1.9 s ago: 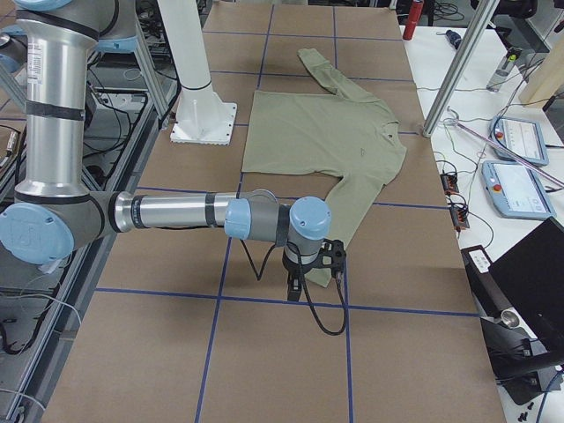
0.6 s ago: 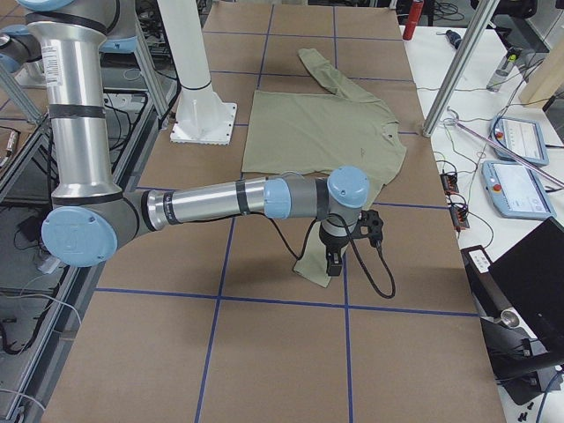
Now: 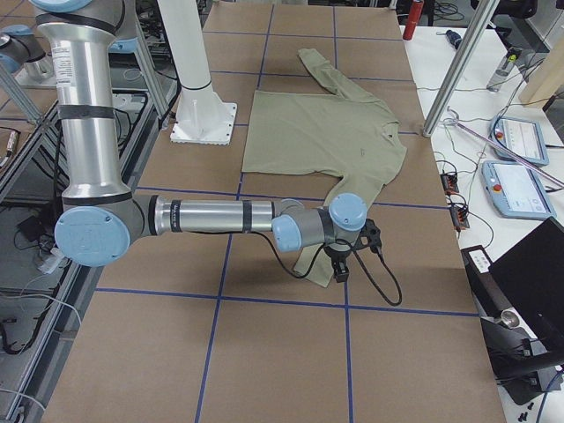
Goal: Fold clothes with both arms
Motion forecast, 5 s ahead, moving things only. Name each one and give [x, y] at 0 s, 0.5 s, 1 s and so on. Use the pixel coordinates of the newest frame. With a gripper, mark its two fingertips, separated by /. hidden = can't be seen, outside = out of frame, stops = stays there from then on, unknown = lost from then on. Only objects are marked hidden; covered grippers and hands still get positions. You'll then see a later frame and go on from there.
robot's right gripper: [329, 249]/[337, 276] [328, 253]/[333, 279] [320, 259]/[325, 284] [315, 264]/[320, 288] [313, 266]/[317, 291] [312, 268]/[316, 290] [314, 275]/[315, 280] [320, 267]/[320, 268] [331, 242]/[331, 243] [351, 193]/[351, 195] [362, 135]/[362, 136]

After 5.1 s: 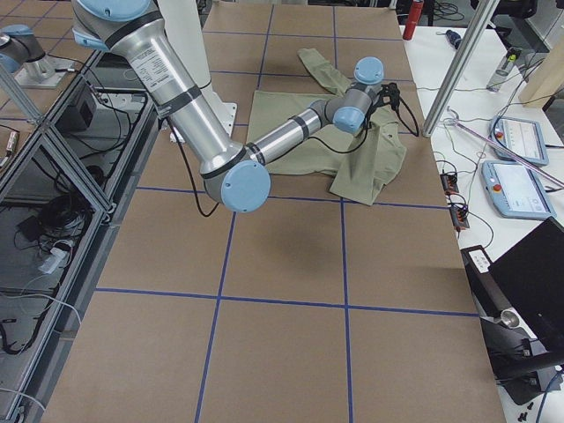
robot's left gripper: outside/[327, 4] outside/[327, 4] outside/[327, 4] outside/[327, 4] outside/[327, 4] outside/[328, 5] [334, 6]/[332, 12] [325, 25]/[327, 31] [309, 40]/[313, 46] [302, 48]/[307, 55] [301, 49]/[306, 56]
robot's right gripper: [364, 125]/[364, 126] [363, 81]/[363, 82] [349, 80]/[349, 81] [348, 91]/[349, 92] [340, 86]/[341, 89] [338, 78]/[342, 91] [342, 82]/[345, 96] [342, 104]/[344, 119] [337, 120]/[341, 135] stops

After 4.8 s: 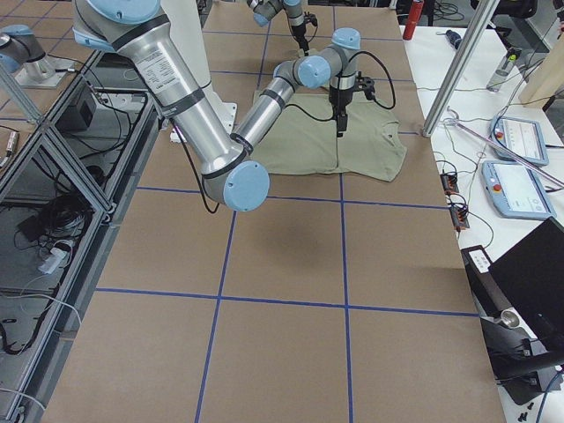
robot's left gripper: [301, 50]/[306, 57] [301, 49]/[305, 56] [302, 50]/[305, 56] [303, 53]/[305, 55] [304, 53]/[304, 54] [305, 52]/[305, 52] [321, 52]/[321, 52] [343, 55]/[344, 55] [368, 67]/[368, 67] [355, 99]/[356, 99] [347, 121]/[347, 121]
robot's right gripper: [335, 121]/[339, 137] [335, 119]/[339, 136] [336, 119]/[340, 135] [335, 119]/[339, 135] [336, 119]/[340, 136] [335, 126]/[338, 143] [326, 146]/[327, 163] [318, 168]/[320, 187] [317, 177]/[319, 198] stops

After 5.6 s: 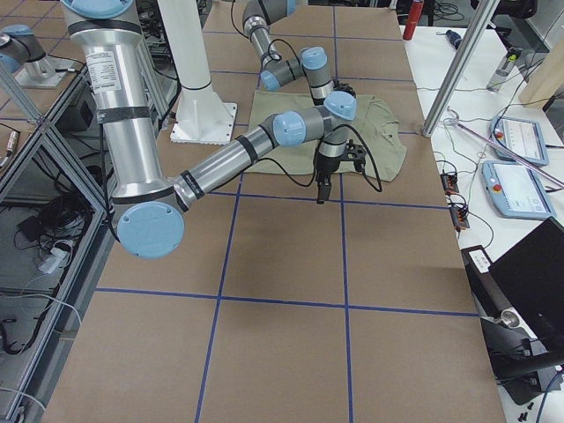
robot's left gripper: [335, 139]/[336, 140] [331, 138]/[339, 144] [325, 128]/[331, 135] [314, 95]/[315, 103] [299, 73]/[298, 82] [296, 69]/[295, 77] [296, 67]/[295, 75] stops
robot's right gripper: [318, 182]/[320, 203] [319, 180]/[321, 200] [320, 174]/[322, 195] [316, 165]/[316, 186] [292, 154]/[289, 172] [265, 148]/[260, 165] [255, 154]/[251, 171] [254, 159]/[250, 175] [251, 158]/[246, 174] [249, 160]/[244, 176] [247, 163]/[243, 177]

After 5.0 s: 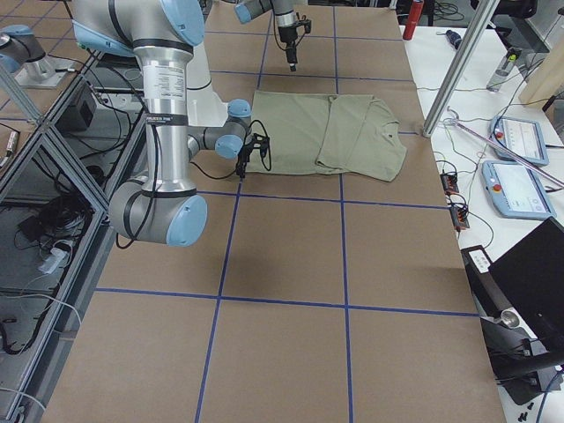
robot's left gripper: [295, 65]/[293, 72] [295, 65]/[293, 72] [295, 65]/[293, 72] [295, 65]/[293, 72] [280, 74]/[281, 82] [256, 83]/[258, 93] [256, 86]/[257, 97] stops
robot's right gripper: [247, 163]/[243, 177] [246, 165]/[243, 177] [245, 168]/[243, 173] [244, 164]/[244, 165] [245, 156]/[245, 157] [249, 153]/[249, 154] [252, 151]/[252, 152] stops

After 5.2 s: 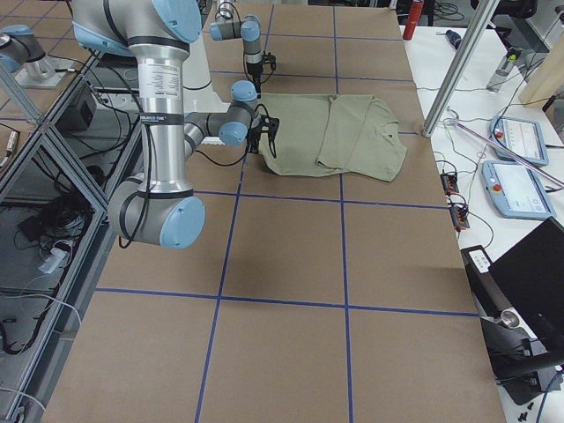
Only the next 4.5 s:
olive green long-sleeve shirt: [329, 135] [329, 135] [326, 133] [323, 132] [319, 131] [316, 132] [313, 132] [313, 133] [318, 132] [323, 131]
robot's left gripper: [258, 91]/[258, 99] [258, 94]/[258, 98] [258, 96]/[258, 96] [258, 89]/[258, 90] [249, 78]/[249, 78] [224, 70]/[224, 70] [234, 68]/[234, 68] [258, 62]/[258, 62] [288, 59]/[288, 60] [305, 61]/[305, 61]
robot's right gripper: [256, 152]/[256, 153] [257, 152]/[257, 153] [258, 152]/[257, 153] [254, 149]/[254, 150] [239, 144]/[239, 145] [227, 138]/[227, 139] [246, 136]/[245, 137] [271, 132]/[271, 133] [302, 128]/[301, 129] [328, 132]/[327, 133]

